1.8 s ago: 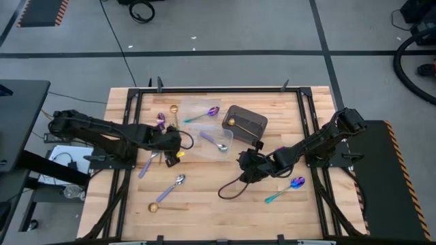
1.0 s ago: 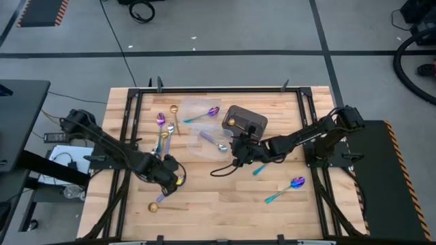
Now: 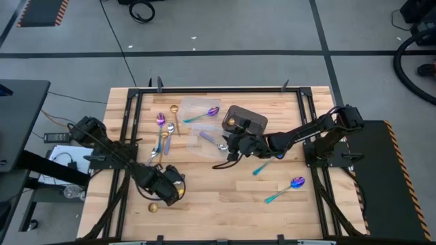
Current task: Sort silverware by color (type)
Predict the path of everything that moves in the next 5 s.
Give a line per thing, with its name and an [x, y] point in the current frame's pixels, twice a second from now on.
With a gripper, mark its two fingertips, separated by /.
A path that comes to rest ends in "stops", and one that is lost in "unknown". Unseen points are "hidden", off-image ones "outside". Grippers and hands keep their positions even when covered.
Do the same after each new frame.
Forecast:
silver spoon with lavender handle: [171, 189] [171, 188] [175, 182] [184, 176] [192, 170] [197, 153] [203, 144] [206, 144] stops
robot's left gripper: [170, 184]/[173, 189] [171, 183]/[171, 184] [174, 176]/[175, 178] [180, 172]/[181, 174] [191, 163]/[191, 165] [197, 147]/[197, 149] [205, 140]/[204, 142] [215, 137]/[214, 139] [217, 141]/[216, 143] [214, 141]/[213, 143] [214, 143]/[212, 144]
robot's right gripper: [223, 136]/[225, 130] [223, 139]/[224, 134] [224, 144]/[226, 139] [230, 146]/[232, 141] [233, 150]/[236, 145] [235, 166]/[236, 161] [236, 172]/[237, 167] stops

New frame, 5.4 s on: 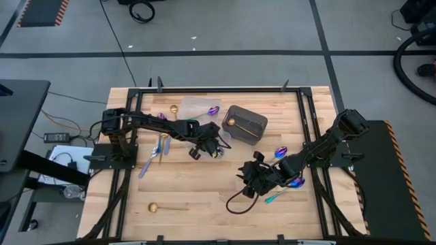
silver spoon with lavender handle: [149, 163] [149, 163] [149, 163] [149, 163] [149, 163] [149, 163] [149, 163] [149, 163] [149, 163] [150, 162] [156, 157]
robot's left gripper: [214, 143]/[212, 145] [215, 137]/[212, 143] [209, 133]/[208, 140] [194, 132]/[195, 139] [180, 135]/[182, 141] [171, 145]/[173, 151] [161, 149]/[164, 154] [151, 155]/[155, 159] [147, 161]/[152, 165] [150, 163]/[151, 165] [157, 157]/[158, 158]
robot's right gripper: [237, 175]/[239, 170] [237, 173]/[238, 168] [234, 165]/[235, 160] [233, 165]/[234, 160] [234, 164]/[234, 159] [233, 164]/[234, 159] [232, 164]/[232, 159] stops

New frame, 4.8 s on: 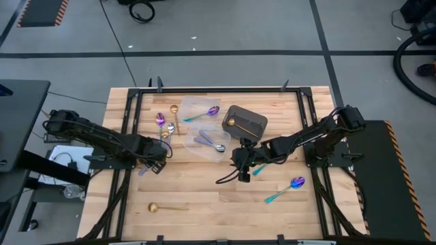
silver spoon with lavender handle: [151, 161] [162, 151] [171, 143] [183, 134] [194, 135] [205, 137] [207, 139] stops
robot's left gripper: [151, 161]/[152, 162] [164, 150]/[165, 151] [170, 143]/[172, 145] [182, 133]/[183, 135] [201, 131]/[201, 134] [210, 134]/[210, 136] [211, 138]/[210, 140] [211, 140]/[209, 143] [213, 133]/[211, 140] [217, 132]/[217, 138] [218, 123]/[218, 130]
robot's right gripper: [231, 165]/[231, 160] [231, 167]/[231, 162] [231, 171]/[232, 165] [232, 172]/[233, 167] [236, 170]/[237, 165] [238, 173]/[239, 168] [239, 178]/[240, 172] [239, 180]/[240, 175] [239, 179]/[240, 174] [247, 175]/[248, 171] [264, 166]/[267, 161]

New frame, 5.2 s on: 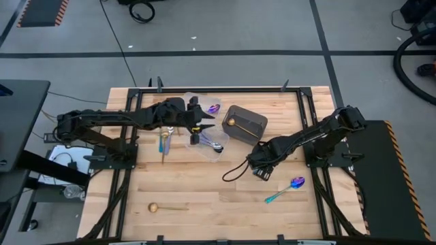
iridescent purple and teal spoon: [270, 161] [270, 161] [270, 161] [270, 162] [267, 166] [257, 165] [240, 151] [226, 135] [215, 124] [204, 112] [200, 108]
robot's left gripper: [215, 119]/[215, 125] [211, 114]/[211, 120] [209, 116]/[209, 123] [204, 126]/[204, 132] [203, 134]/[203, 140] [203, 140]/[203, 146] [199, 145]/[198, 151] [192, 145]/[192, 151] [190, 143]/[190, 148] [185, 141]/[186, 146] [182, 138]/[183, 144]
robot's right gripper: [267, 166]/[270, 160] [271, 166]/[272, 159] [272, 163]/[270, 156] [272, 162]/[271, 161] [268, 166]/[268, 166] [258, 169]/[258, 169] [241, 154]/[241, 153] [225, 136]/[225, 136] [208, 121]/[208, 121] [201, 110]/[201, 110] [204, 106]/[204, 106]

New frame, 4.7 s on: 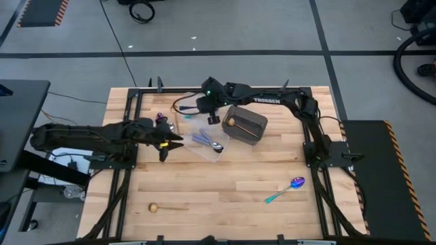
robot's left gripper: [183, 139]/[184, 145] [182, 137]/[183, 143] [182, 137]/[183, 143] [181, 133]/[183, 139] [178, 122]/[181, 127] [181, 111]/[184, 116] [186, 104]/[189, 110] [195, 103]/[197, 109] [200, 104]/[202, 109] [200, 105]/[201, 110] [200, 107]/[201, 112]
robot's right gripper: [200, 108]/[200, 107] [205, 104]/[205, 104] [210, 104]/[210, 103] [211, 103]/[210, 100] [209, 110]/[209, 107] [209, 124]/[210, 121] [210, 133]/[211, 130] [217, 157]/[217, 153] [224, 171]/[225, 168] [228, 178]/[229, 175] [230, 173]/[230, 170]

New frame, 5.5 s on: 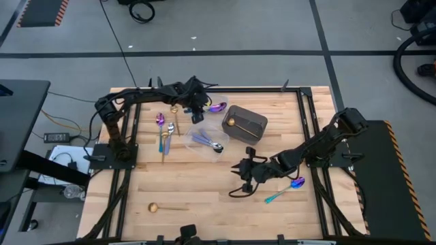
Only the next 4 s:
robot's left gripper: [203, 107]/[205, 112] [200, 110]/[201, 114] [201, 110]/[201, 113] [202, 108]/[202, 108] [210, 104]/[211, 104] [210, 104]/[210, 104] [208, 105]/[209, 106] stops

